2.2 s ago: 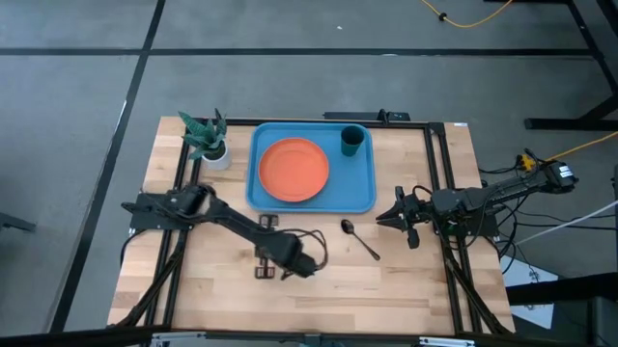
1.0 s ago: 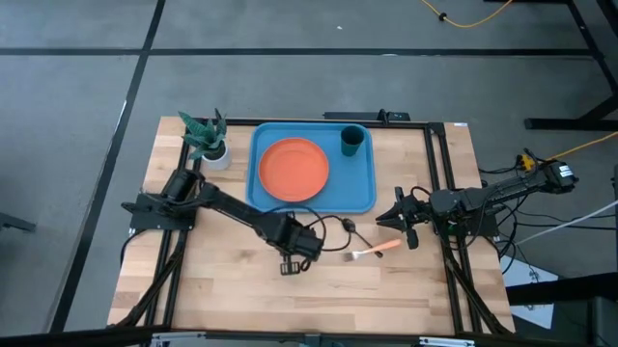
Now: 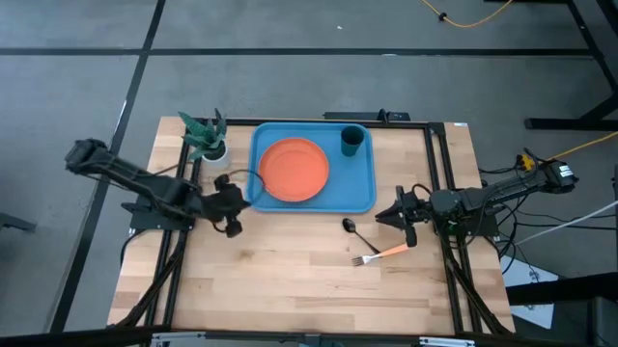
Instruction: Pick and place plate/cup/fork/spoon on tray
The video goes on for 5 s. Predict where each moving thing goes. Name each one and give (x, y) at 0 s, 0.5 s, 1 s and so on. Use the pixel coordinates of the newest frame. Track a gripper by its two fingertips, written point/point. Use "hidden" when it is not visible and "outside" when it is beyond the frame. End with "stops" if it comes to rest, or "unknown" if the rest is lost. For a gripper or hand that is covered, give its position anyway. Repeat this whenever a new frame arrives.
robot's right gripper: (376, 221)/(375, 218) (375, 216)/(375, 213) (375, 217)/(375, 213) (375, 216)/(375, 213) (375, 216)/(375, 213) (377, 218)/(376, 215) (382, 221)/(380, 218) (382, 225)/(381, 222) (388, 229)/(385, 225) (384, 218)/(384, 214) (388, 250)/(388, 246)

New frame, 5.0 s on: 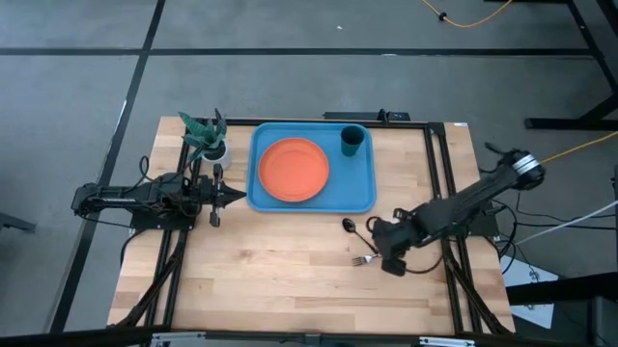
black spoon: (359, 235) (359, 235) (359, 235) (359, 235) (359, 235) (359, 235) (359, 235) (354, 231) (347, 218) (345, 197) (350, 183)
robot's right gripper: (388, 250)/(388, 246) (367, 242)/(368, 239) (360, 235)/(362, 233) (356, 236)/(358, 233) (361, 231)/(364, 228) (359, 240)/(363, 236) (360, 242)/(364, 238) (360, 236)/(360, 236) (349, 220)/(349, 220) (348, 198)/(348, 198) (349, 185)/(349, 185)

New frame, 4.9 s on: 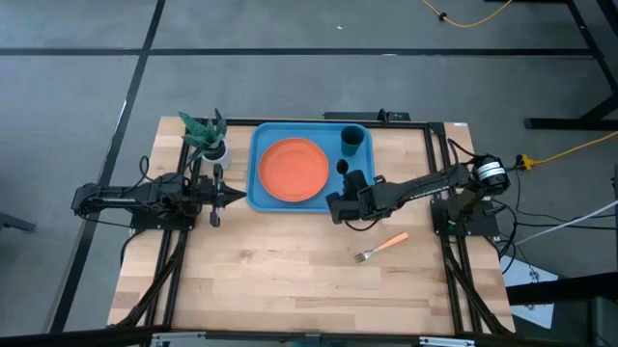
black spoon: (349, 183) (354, 180) (360, 177) (360, 177) (360, 177) (359, 176) (360, 177) (360, 178) (359, 178) (356, 180) (354, 180)
robot's right gripper: (348, 185)/(348, 185) (356, 184)/(356, 184) (361, 178)/(361, 178) (357, 177)/(357, 177) (358, 175)/(358, 175) (359, 177)/(359, 177) stops

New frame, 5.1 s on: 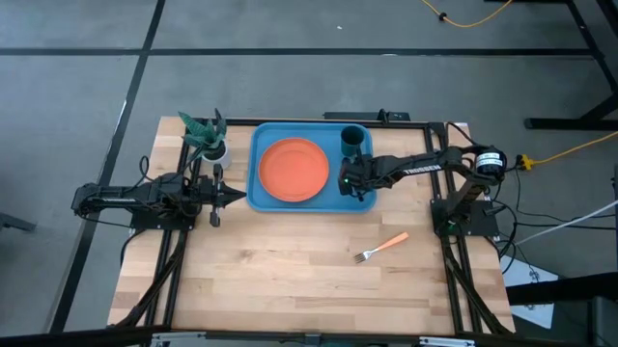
robot's right gripper: (359, 183)/(363, 182) (358, 189)/(362, 188) (361, 190)/(365, 189) (364, 183)/(369, 182) (356, 192)/(360, 190) (360, 198)/(362, 198) (361, 199)/(361, 199) (365, 199)/(365, 199) (365, 199)/(365, 198) (362, 199)/(362, 199) (357, 199)/(357, 199)

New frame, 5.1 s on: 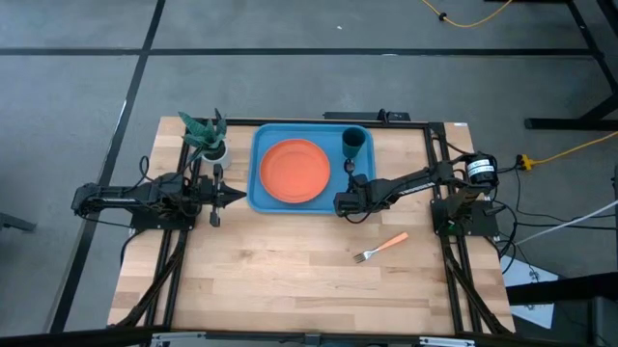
robot's right gripper: (357, 199)/(357, 199) (354, 192)/(354, 192) (374, 225)/(374, 225) (386, 247)/(387, 246) (391, 255)/(392, 253) (392, 253)/(391, 246) (385, 247)/(383, 240) (383, 251)/(381, 245) (382, 251)/(380, 244) (380, 250)/(380, 247) (359, 241)/(361, 240)

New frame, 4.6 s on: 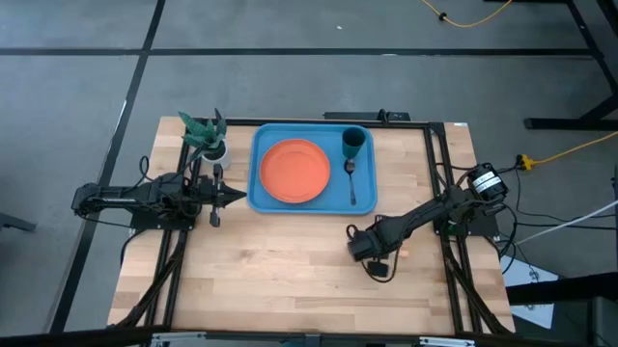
fork with orange handle: (380, 248) hidden hidden hidden (359, 186) (345, 180) (339, 181) stops
robot's right gripper: (378, 250)/(378, 248) (357, 235)/(359, 234) (349, 197)/(351, 196) (358, 182)/(360, 182) (361, 183)/(363, 183) (343, 176)/(345, 176) (337, 179)/(339, 179) (337, 180)/(339, 180) (338, 180)/(341, 180) (337, 180)/(342, 180) (333, 174)/(339, 173)

